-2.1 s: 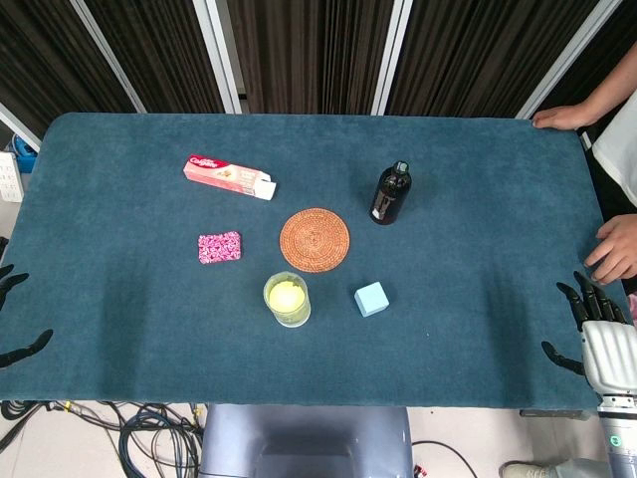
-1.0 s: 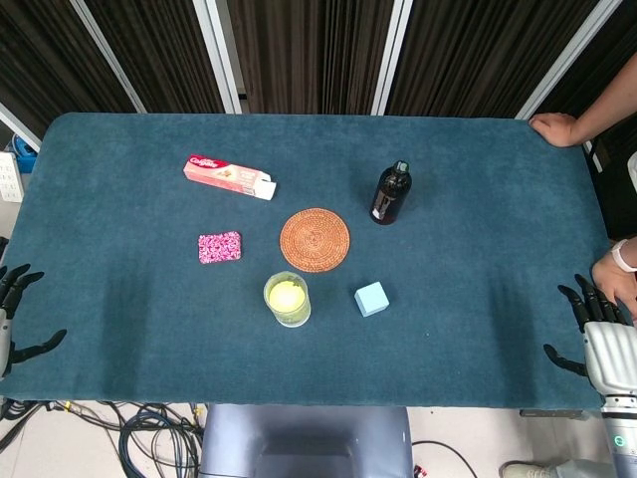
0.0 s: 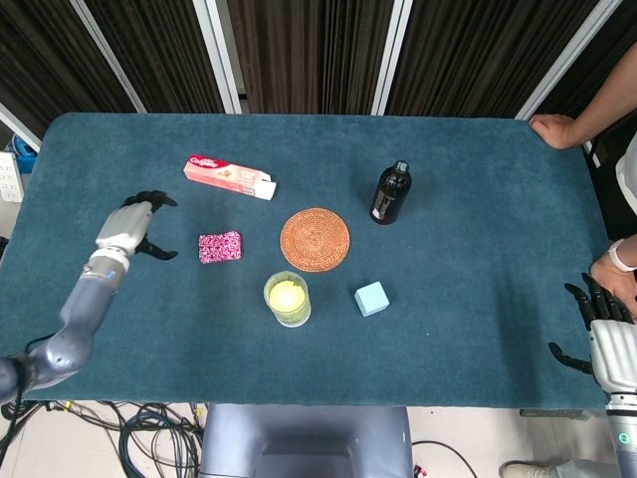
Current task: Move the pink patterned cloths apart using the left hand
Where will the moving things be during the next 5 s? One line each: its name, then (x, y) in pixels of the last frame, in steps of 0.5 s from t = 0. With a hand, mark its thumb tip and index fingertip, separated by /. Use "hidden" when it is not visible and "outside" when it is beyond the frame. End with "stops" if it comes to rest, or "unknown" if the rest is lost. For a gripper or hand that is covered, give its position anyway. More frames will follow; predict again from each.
pink patterned cloth: (219, 247) (219, 247) (219, 247) (219, 247) (219, 247) (219, 247) (220, 246) (221, 245) (221, 244) (219, 248) (218, 267)
left robot hand: (177, 254)/(177, 205) (197, 258)/(199, 218) (206, 262)/(210, 226) (214, 264)/(218, 231) (218, 264)/(221, 233) (218, 264)/(221, 234) (219, 262)/(221, 232) (220, 261)/(222, 231) (219, 260)/(221, 230) (217, 264)/(221, 234) (215, 285)/(220, 253)
right robot hand: (550, 344)/(565, 285) (551, 342)/(568, 283) (555, 341)/(573, 282) (557, 340)/(576, 281) stops

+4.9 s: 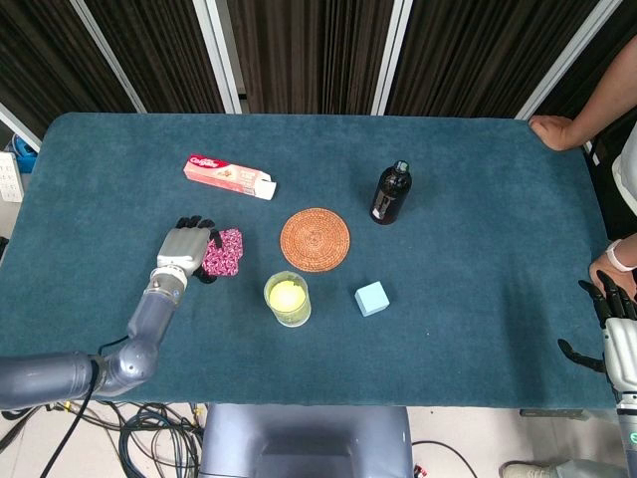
pink patterned cloth: (217, 261) (221, 290) (241, 287) (251, 286) stops
left robot hand: (215, 279)/(219, 247) (217, 309)/(223, 276) (237, 306)/(243, 273) (248, 304)/(254, 272) (254, 305)/(261, 273) (254, 301)/(263, 264) (235, 273)/(241, 232) (213, 260)/(215, 222) (219, 261)/(220, 226) (226, 262)/(227, 230) (225, 264)/(226, 231)

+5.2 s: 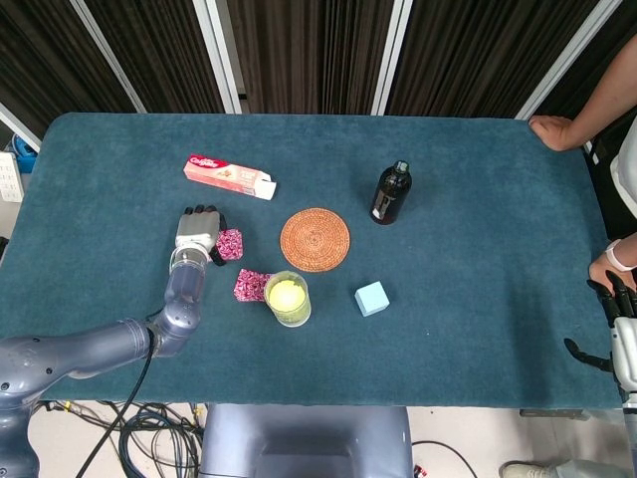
pink patterned cloth: (221, 245) (221, 247) (221, 246) (221, 246) (220, 245) (220, 241) (230, 225) (253, 217) (265, 219) stops
left robot hand: (224, 264)/(225, 231) (225, 262)/(226, 233) (225, 261)/(226, 233) (225, 260)/(226, 232) (224, 259)/(225, 231) (224, 255)/(225, 227) (233, 240)/(234, 212) (257, 233)/(258, 204) (269, 235)/(271, 206) (270, 235)/(272, 202) (266, 227)/(273, 184)
right robot hand: (565, 340)/(587, 281) (565, 340)/(587, 281) (565, 340)/(587, 281) (565, 340)/(587, 282) (565, 340)/(587, 282) (566, 341)/(588, 282) (571, 341)/(595, 283) (580, 340)/(606, 282) stops
human hand (bare wrist) on the left: (538, 122)/(529, 122) (538, 122)/(529, 122) (538, 122)/(529, 122) (536, 123)/(529, 121) (578, 136)/(572, 136) outside outside outside outside outside outside
human hand (white wristband) on the right: (592, 279)/(605, 306) (592, 279)/(605, 306) (593, 279)/(607, 306) (604, 282)/(614, 305) (614, 263)/(620, 288) outside outside outside outside outside outside

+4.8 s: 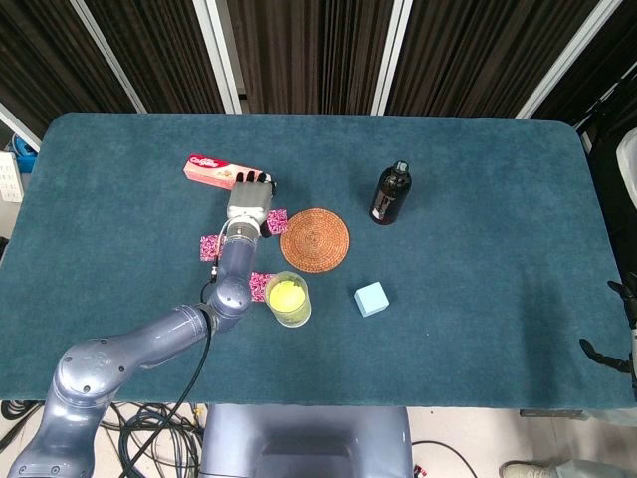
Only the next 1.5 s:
left robot hand: (270, 235)/(274, 195) (261, 216)/(272, 166) (165, 246)/(173, 186) (105, 300)/(110, 238)

